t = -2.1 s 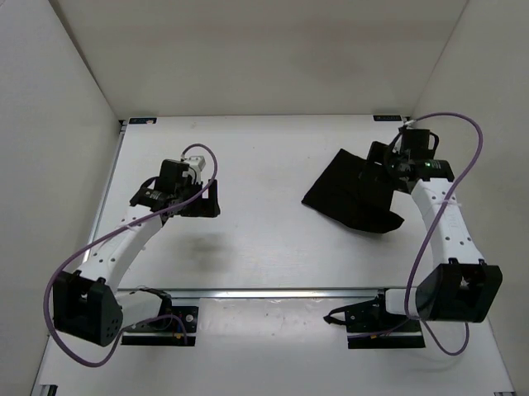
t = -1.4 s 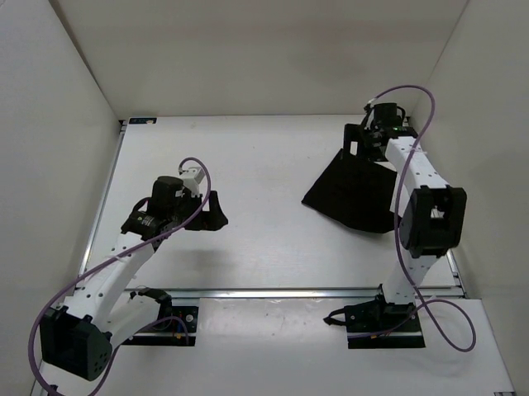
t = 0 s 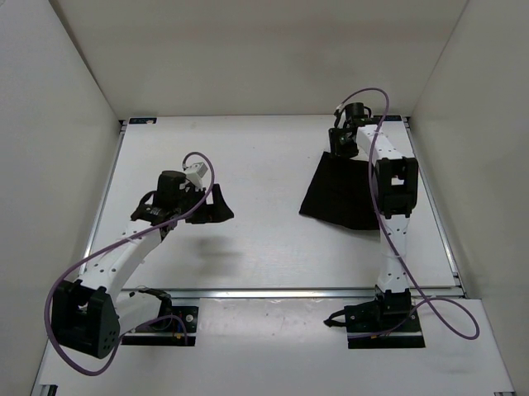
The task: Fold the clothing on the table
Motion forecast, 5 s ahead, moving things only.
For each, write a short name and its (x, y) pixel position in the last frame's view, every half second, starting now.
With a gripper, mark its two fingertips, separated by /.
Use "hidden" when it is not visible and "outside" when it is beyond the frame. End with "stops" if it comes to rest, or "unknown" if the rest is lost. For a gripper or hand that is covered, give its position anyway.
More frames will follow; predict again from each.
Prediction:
black cloth garment: (345, 192) (340, 195) (336, 196) (339, 195) (333, 188) (283, 148) (280, 182) (263, 250) (260, 255) stops
robot's left gripper: (212, 214)/(235, 212) (244, 221)/(264, 219) (281, 215)/(298, 211) (299, 220)/(313, 216) (300, 219)/(300, 219) (248, 119)/(248, 119) (235, 175)/(235, 175) (228, 230)/(228, 230) (224, 243)/(226, 244) (213, 219)/(237, 223) (223, 251)/(223, 251)
robot's right gripper: (333, 160)/(340, 160) (325, 162)/(325, 162) (323, 161)/(323, 161) (324, 160)/(324, 160) (325, 157)/(325, 157) (319, 97)/(319, 97) (328, 184)/(328, 184) (314, 238)/(314, 238) (310, 242)/(313, 242) (301, 221)/(317, 222) (299, 239)/(317, 238)

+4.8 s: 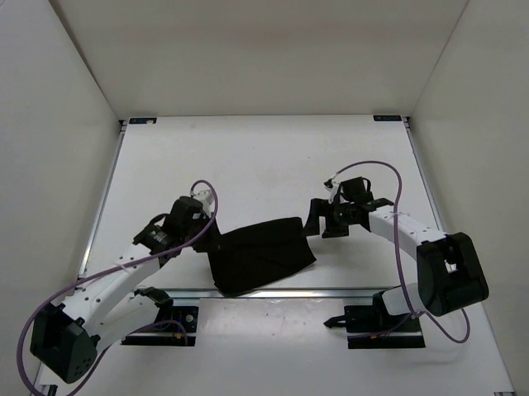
black cloth garment: (260, 256) (260, 255) (264, 242) (271, 217) (274, 202) (272, 205) (267, 208) (262, 209) (262, 208) (259, 207) (255, 206)
robot's left gripper: (225, 242)/(226, 242) (224, 256)/(224, 256) (225, 253)/(225, 253) (257, 217)/(257, 217) (263, 205)/(263, 205) (262, 205)/(262, 205) (256, 206)/(257, 206) (223, 186)/(235, 180) (238, 214)/(239, 214) (235, 220)/(237, 219) (223, 220)/(232, 216)
robot's right gripper: (302, 235)/(320, 236) (296, 242)/(311, 241) (303, 237)/(303, 237) (314, 184)/(314, 184) (269, 196)/(269, 196) (265, 215)/(265, 215) (250, 210)/(264, 207) (273, 179)/(282, 178) (265, 207)/(270, 207) (243, 201)/(248, 200) (241, 199)/(246, 198)

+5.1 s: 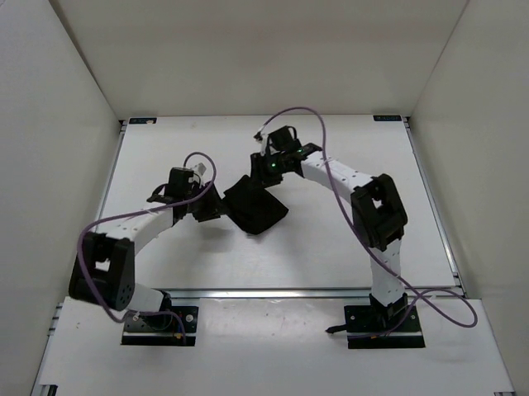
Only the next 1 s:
robot's left gripper: (220, 215)/(231, 211) (241, 185)/(241, 185) (235, 208)/(245, 206)
robot's right gripper: (250, 189)/(256, 188) (301, 183)/(302, 183) (311, 182)/(329, 182)

